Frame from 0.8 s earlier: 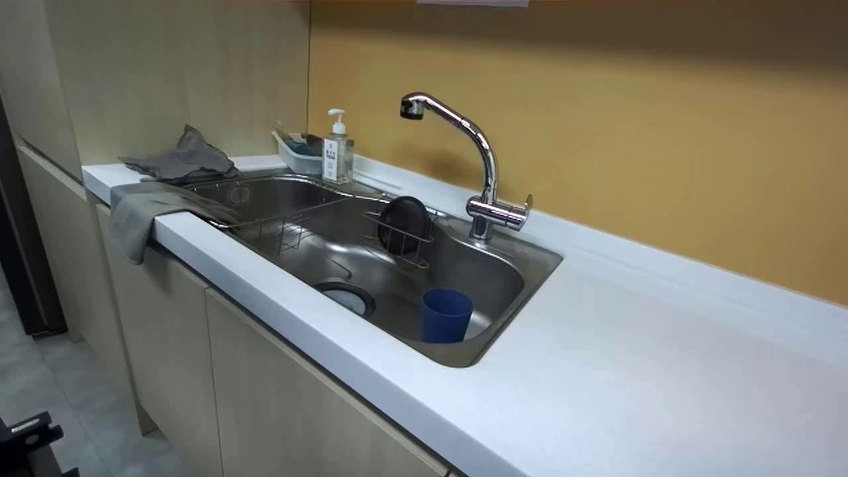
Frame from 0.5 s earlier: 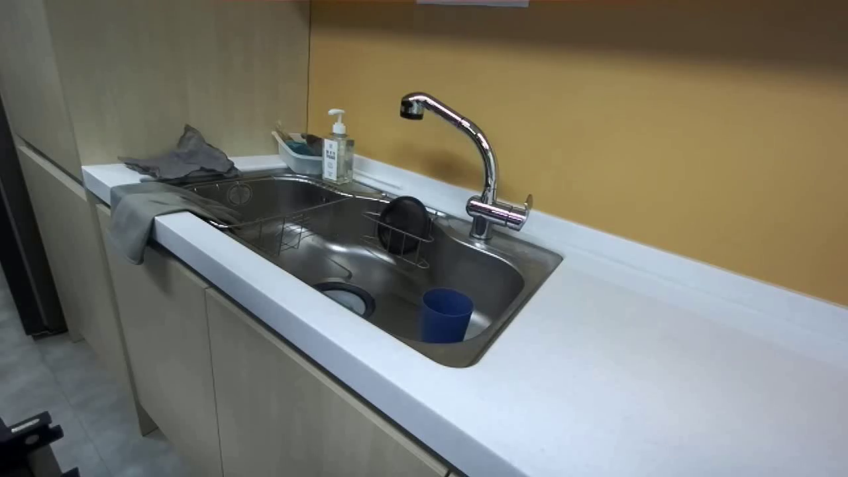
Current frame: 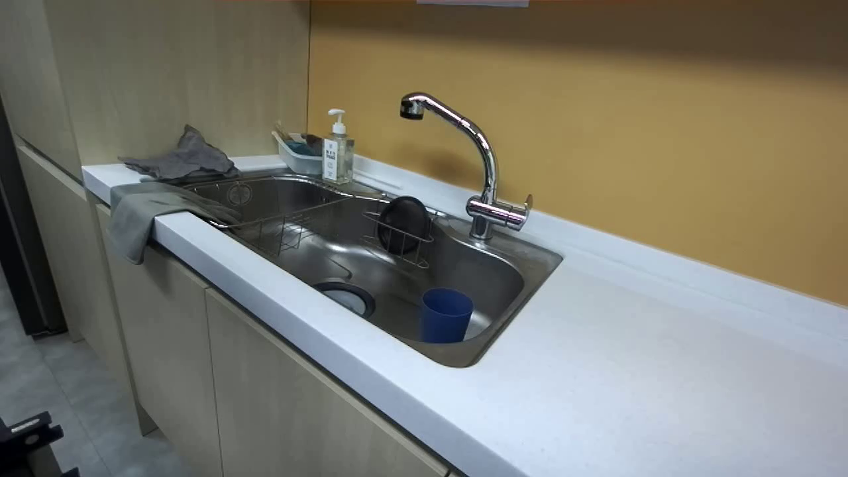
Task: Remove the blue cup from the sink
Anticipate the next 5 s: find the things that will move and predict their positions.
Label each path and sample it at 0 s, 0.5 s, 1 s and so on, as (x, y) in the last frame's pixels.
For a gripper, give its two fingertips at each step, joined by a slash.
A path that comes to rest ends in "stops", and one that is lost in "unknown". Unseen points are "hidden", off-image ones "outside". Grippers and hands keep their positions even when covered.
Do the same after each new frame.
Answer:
black two-finger gripper: outside outside (460, 136)/(585, 150) (434, 178)/(530, 189) (425, 200)/(509, 210) (410, 236)/(483, 243) (397, 264)/(460, 269) (390, 282)/(448, 288) (390, 299)/(443, 305) (402, 309)/(441, 311) (417, 301)/(442, 301)

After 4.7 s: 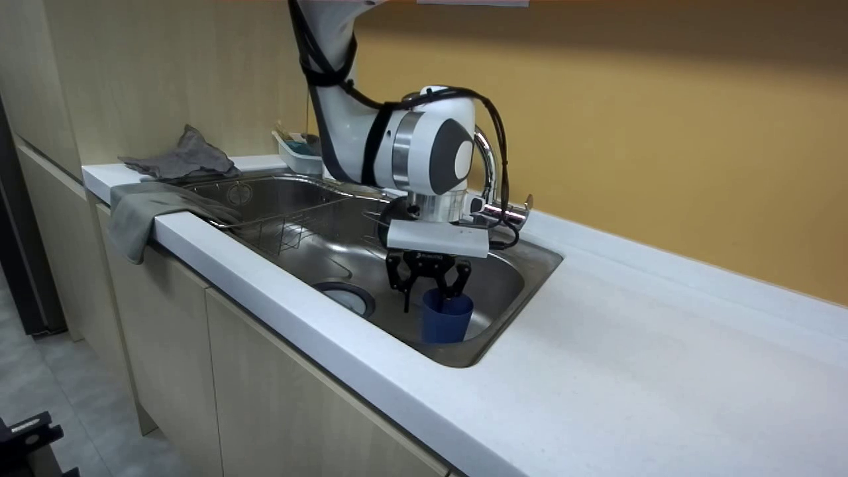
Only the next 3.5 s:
blue plastic cup: (444, 333) (454, 316) (464, 300) (483, 263) (524, 252) (564, 264) (582, 275) (584, 276)
black two-finger gripper: (405, 313)/(440, 313) (422, 295)/(443, 295) (439, 278)/(446, 278) (458, 234)/(465, 235) (498, 219)/(506, 221) (537, 227)/(547, 230) (551, 240)/(561, 242) (544, 239)/(578, 243)

